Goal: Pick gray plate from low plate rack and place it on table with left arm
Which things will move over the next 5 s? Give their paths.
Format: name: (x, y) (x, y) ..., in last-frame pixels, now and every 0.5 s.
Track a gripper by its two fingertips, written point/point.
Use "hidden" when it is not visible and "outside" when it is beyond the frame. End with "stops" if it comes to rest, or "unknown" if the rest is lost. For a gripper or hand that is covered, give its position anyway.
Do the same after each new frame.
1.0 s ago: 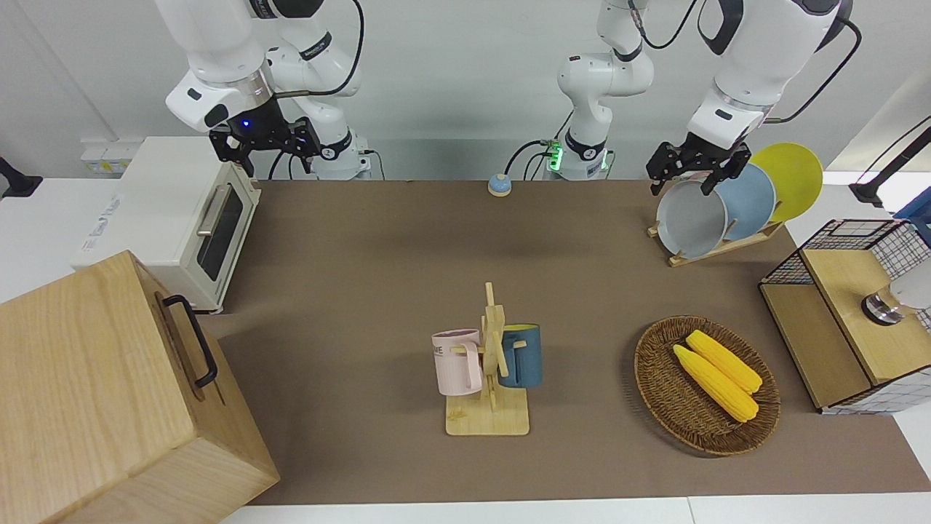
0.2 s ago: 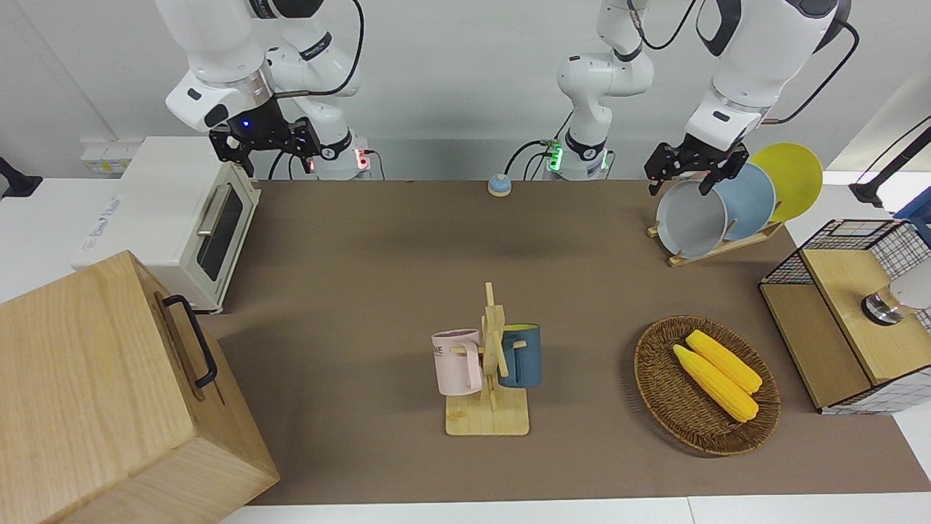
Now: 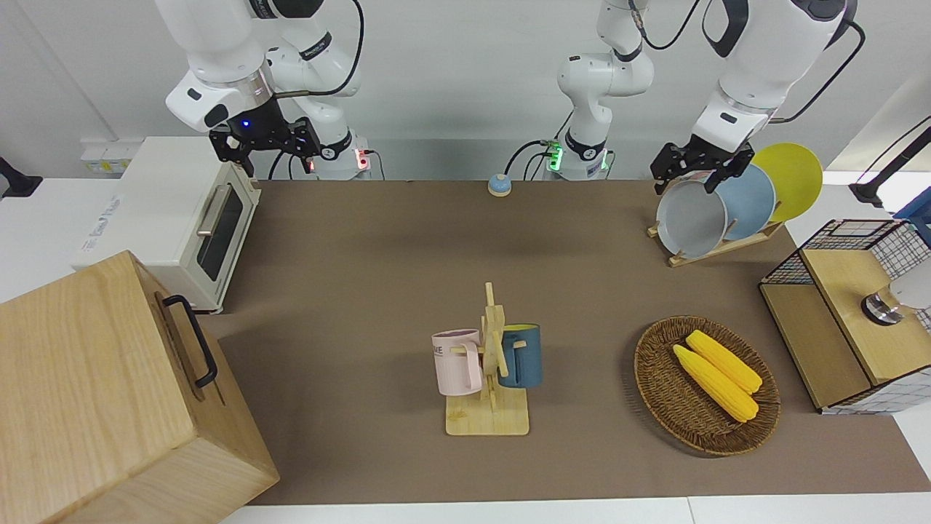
gray plate: (691, 220) (691, 220) (691, 220) (691, 220) (691, 220) (692, 219) (692, 218) (696, 214) (708, 198) (726, 173) (702, 174)
right gripper: (659, 192)/(710, 191) (704, 188)/(753, 185) (714, 195)/(759, 191) (702, 210)/(743, 207) (701, 210)/(733, 207) (705, 210)/(720, 208) (707, 210)/(711, 208) (711, 205)/(715, 204) (723, 189)/(727, 188) (742, 162)/(746, 162) (717, 161)/(721, 161)

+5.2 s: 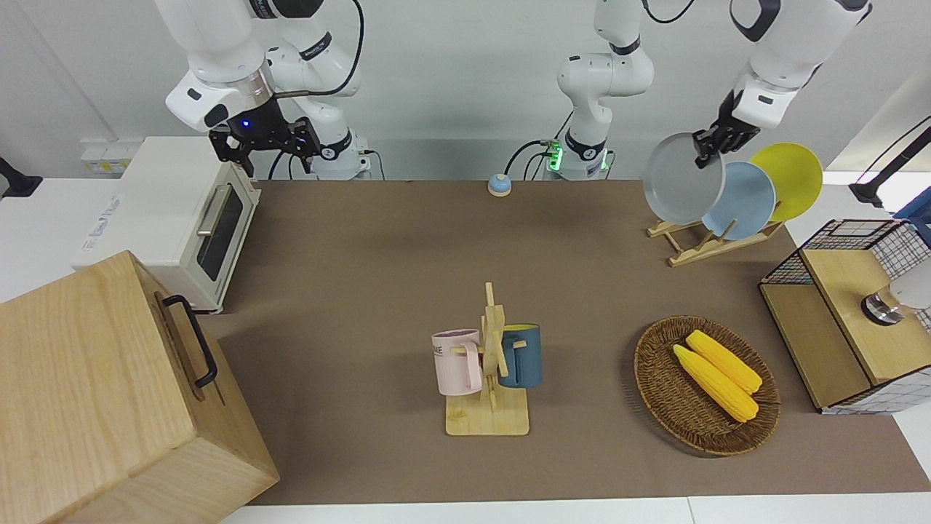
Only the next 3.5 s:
gray plate: (684, 179) (634, 187) (610, 206) (597, 223) (590, 233) (584, 242) (585, 250) (586, 257)
right gripper: (698, 166)/(703, 166) (648, 175)/(652, 175) (622, 195)/(626, 195) (607, 212)/(612, 212) (598, 222)/(603, 222) (590, 231)/(594, 231) (595, 228)/(600, 228) (602, 224)/(608, 224)

